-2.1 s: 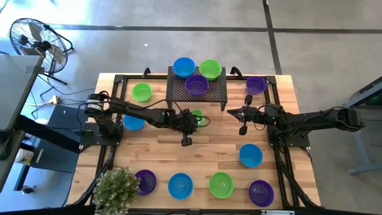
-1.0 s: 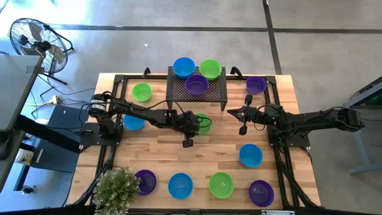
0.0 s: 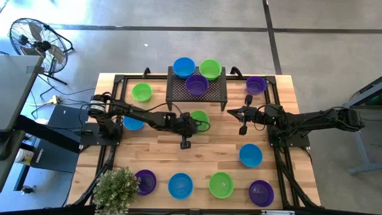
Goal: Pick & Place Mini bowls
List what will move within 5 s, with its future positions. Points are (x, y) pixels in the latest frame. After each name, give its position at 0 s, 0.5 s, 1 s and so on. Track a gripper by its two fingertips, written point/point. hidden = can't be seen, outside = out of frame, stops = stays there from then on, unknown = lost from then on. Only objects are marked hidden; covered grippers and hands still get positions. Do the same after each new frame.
green mini bowl: (199, 121) (198, 121) (198, 121) (198, 121) (198, 121) (198, 121) (198, 124) (198, 126) (199, 123) (205, 102) (208, 80)
robot's left gripper: (195, 133)/(195, 133) (189, 131)/(189, 131) (173, 120)/(173, 120) (170, 115)/(170, 115) stops
robot's right gripper: (227, 111)/(227, 111) (227, 111)/(227, 111) (225, 111)/(225, 111) (212, 120)/(212, 120) (208, 117)/(210, 114) (207, 118)/(211, 116) (204, 121)/(207, 119) (205, 121)/(205, 121) (203, 120)/(203, 120) (212, 83)/(212, 83) (219, 56)/(219, 56)

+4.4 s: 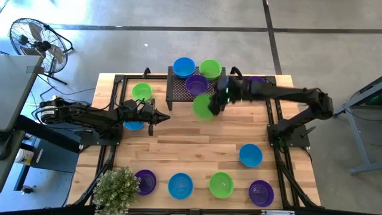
green mini bowl: (205, 107) (208, 85) (211, 62) (210, 64) (210, 66) stops
robot's right gripper: (210, 96)/(210, 96) (219, 55)/(220, 55) (217, 56)/(217, 56) (216, 58)/(216, 58) (215, 60)/(217, 59) (217, 60)/(220, 58) (214, 60)/(216, 58) (208, 68)/(208, 68) (227, 81)/(227, 81) (248, 86)/(249, 86) (255, 88)/(261, 89)

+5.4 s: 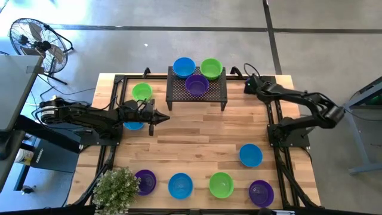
purple mini bowl: (255, 85) (255, 85) (253, 90) (251, 94) hidden hidden hidden hidden hidden (204, 128) (204, 129)
robot's right gripper: (258, 89)/(265, 90) (258, 88)/(263, 90) (257, 92)/(262, 94) (250, 97)/(256, 98) (242, 108)/(246, 107) (241, 109)/(245, 105) (242, 111)/(242, 111) (229, 134)/(229, 134) (204, 142)/(204, 142) (207, 133)/(209, 129) (211, 126)/(215, 124)

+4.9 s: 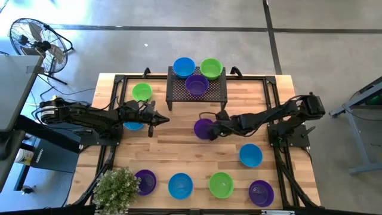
purple mini bowl: (204, 129) (203, 128) (201, 127) (198, 104) (198, 81) (198, 81) (197, 82) (197, 82) stops
robot's right gripper: (212, 127)/(216, 125) (213, 127)/(214, 127) (210, 126)/(210, 126) (205, 89)/(205, 89) (205, 71)/(205, 71) (203, 73)/(203, 73) (202, 74)/(202, 74) (201, 74)/(202, 74) (202, 76)/(202, 75) (201, 77)/(201, 76) (202, 76)/(204, 74)

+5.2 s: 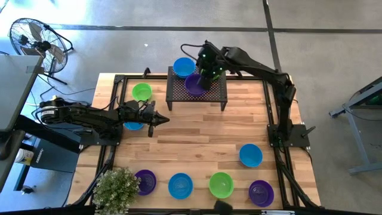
blue mini bowl: (180, 186) (180, 186) (180, 186) (180, 186) (180, 186) (182, 185) (185, 184) (180, 158) (172, 138) (172, 132) (174, 133)
robot's left gripper: (170, 120)/(170, 120) (169, 121)/(169, 122) (170, 129)/(170, 129) (177, 142)/(177, 142) (178, 162)/(179, 166) (180, 172)/(183, 179) (182, 175)/(182, 175) (176, 147)/(176, 147) (168, 130)/(168, 130) (167, 123)/(170, 126) (175, 133)/(175, 134)
robot's right gripper: (202, 75)/(203, 75) (188, 89)/(188, 89) (210, 106)/(210, 106) (225, 111)/(225, 111) (225, 120)/(225, 120) (228, 138)/(228, 138) (232, 147)/(232, 147) (232, 146)/(232, 146) (231, 137)/(231, 137) (229, 126)/(229, 126) (227, 121)/(227, 121)

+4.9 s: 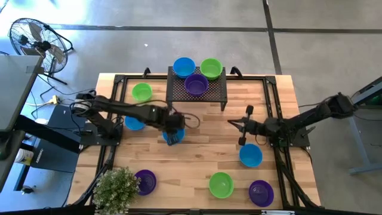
blue mini bowl: (174, 133) (174, 133) (174, 133) (171, 120) (168, 110) hidden (178, 61) (181, 64) (184, 66) stops
robot's left gripper: (174, 126)/(175, 129) (172, 139)/(174, 143) (171, 139)/(173, 145) (171, 141)/(171, 141) (173, 113)/(173, 113) (175, 73)/(175, 73) (183, 68)/(183, 68) (187, 68)/(187, 68) (188, 73)/(188, 73) stops

